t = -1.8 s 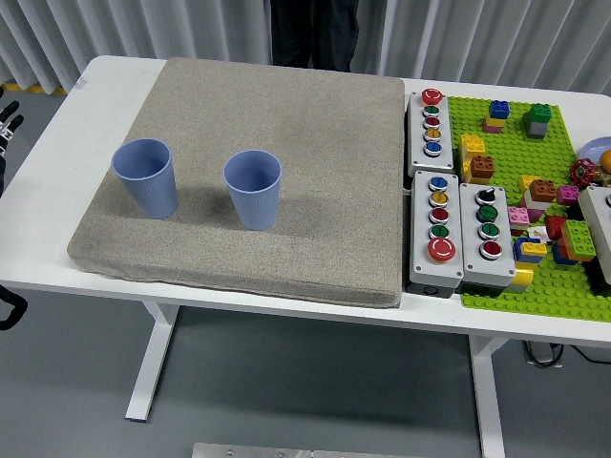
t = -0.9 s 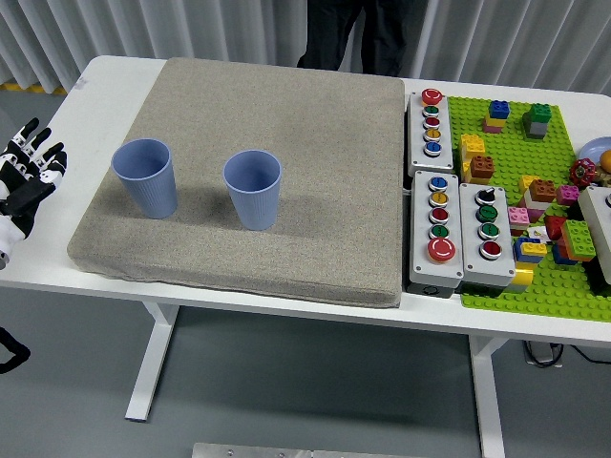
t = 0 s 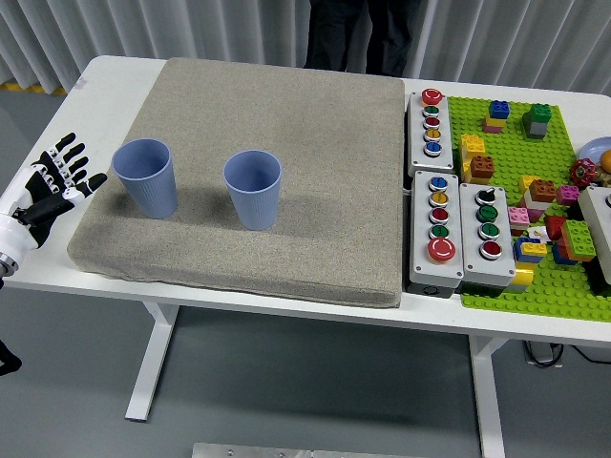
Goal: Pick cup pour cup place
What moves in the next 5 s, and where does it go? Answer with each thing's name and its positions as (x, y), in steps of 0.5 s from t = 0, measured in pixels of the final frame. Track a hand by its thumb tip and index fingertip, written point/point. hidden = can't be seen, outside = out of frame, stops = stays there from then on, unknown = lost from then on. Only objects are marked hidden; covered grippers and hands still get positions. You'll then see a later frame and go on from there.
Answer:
left robot hand: (105, 176)/(74, 135) (113, 185)/(81, 142) (131, 191)/(101, 146) (147, 195)/(119, 148) (154, 190)/(126, 146) (162, 190)/(135, 147) (170, 188)/(143, 147) (177, 186)/(150, 149) (177, 185)/(154, 152) stops
human hand on the right: outside outside outside outside outside outside outside outside outside (358, 0)/(354, 6) (361, 14)/(358, 22)

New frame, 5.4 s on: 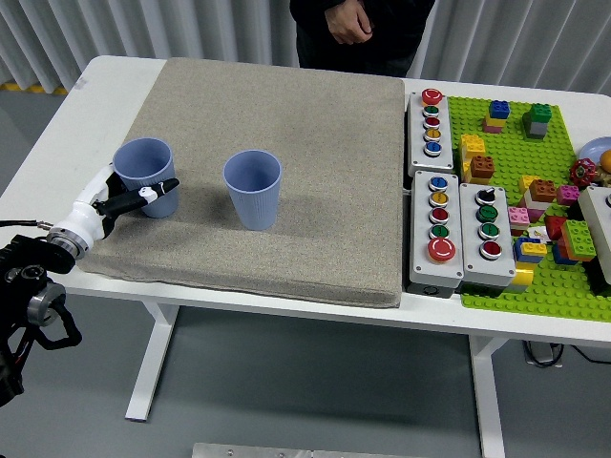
blue ribbed cup: (147, 177) (148, 177) (145, 169) (160, 148) (189, 131) (194, 125) (200, 126) (197, 130) stops
left robot hand: (178, 181)/(158, 155) (179, 178)/(157, 152) (177, 166)/(152, 139) (194, 156)/(163, 117) (221, 157)/(188, 100) (225, 158)/(197, 95) (228, 162)/(211, 96) (220, 165)/(211, 100) (219, 166)/(213, 102) (218, 169)/(215, 105) (220, 167)/(220, 103)
human hand on the right: (369, 31)/(366, 38) (368, 31)/(364, 38) (335, 24)/(332, 33) (322, 24)/(319, 33) (337, 27)/(333, 36) (349, 33)/(346, 41) (352, 36)/(349, 43) (343, 34)/(339, 42) (309, 18)/(306, 27) (346, 6)/(343, 15) (360, 8)/(357, 17)

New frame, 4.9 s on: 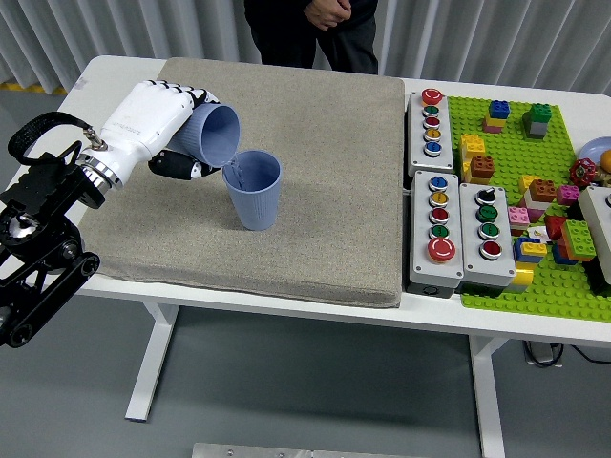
blue ribbed cup: (200, 133) (201, 131) (202, 127) (201, 127) (201, 125) (205, 123) (209, 123) (187, 110) (160, 104) (132, 120) (124, 144)
left robot hand: (221, 167)/(220, 103) (220, 165)/(221, 101) (219, 162)/(223, 99) (217, 160)/(222, 98) (216, 159)/(222, 97) (219, 158)/(226, 96) (221, 158)/(230, 95) (210, 145)/(200, 78) (193, 127)/(161, 75) (167, 123)/(126, 94) (160, 137)/(120, 119)
human hand on the right: (349, 8)/(347, 16) (403, 9)/(399, 18) (398, 8)/(394, 17) (393, 9)/(389, 17) (370, 12)/(367, 21) (339, 17)/(337, 26) (352, 28)/(349, 37) (382, 37)/(378, 45) (396, 41)/(392, 49) (400, 46)/(396, 53) (395, 51)/(391, 58)

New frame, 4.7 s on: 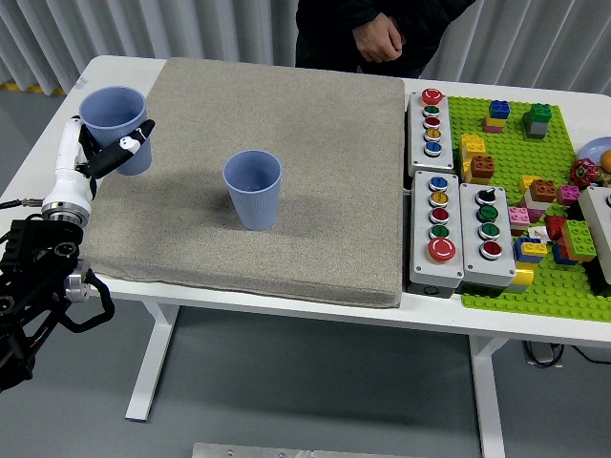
blue ribbed cup: (117, 130) (129, 154) (137, 170) (141, 172) stops
left robot hand: (153, 123)/(110, 104) (164, 147)/(126, 129) (171, 161)/(136, 142) (174, 165)/(140, 144) (176, 168)/(143, 146) (180, 171)/(143, 140) (181, 174)/(137, 135) (176, 178)/(131, 136) (169, 178)/(125, 136) (153, 168)/(106, 127) (51, 57)/(25, 36)
human hand on the right: (400, 48)/(396, 55) (392, 52)/(388, 60) (391, 55)/(387, 63) (395, 55)/(390, 63) (399, 55)/(394, 62) (398, 52)/(393, 61) (395, 50)/(390, 59) stops

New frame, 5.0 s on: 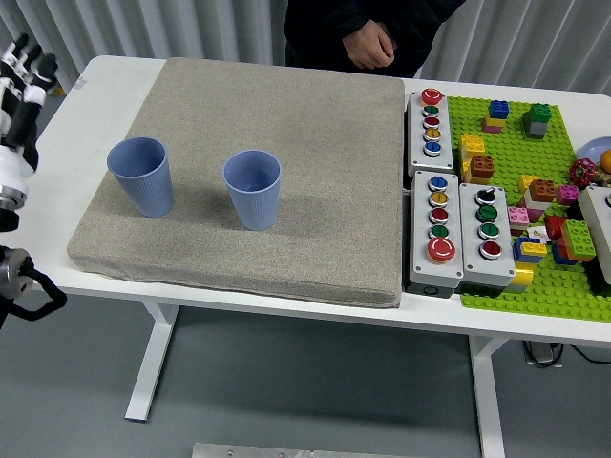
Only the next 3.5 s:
left robot hand: (51, 57)/(25, 36) (0, 33)/(0, 11) (2, 28)/(0, 29) (4, 32)/(1, 25) (8, 32)/(2, 19) (3, 29)/(0, 19) stops

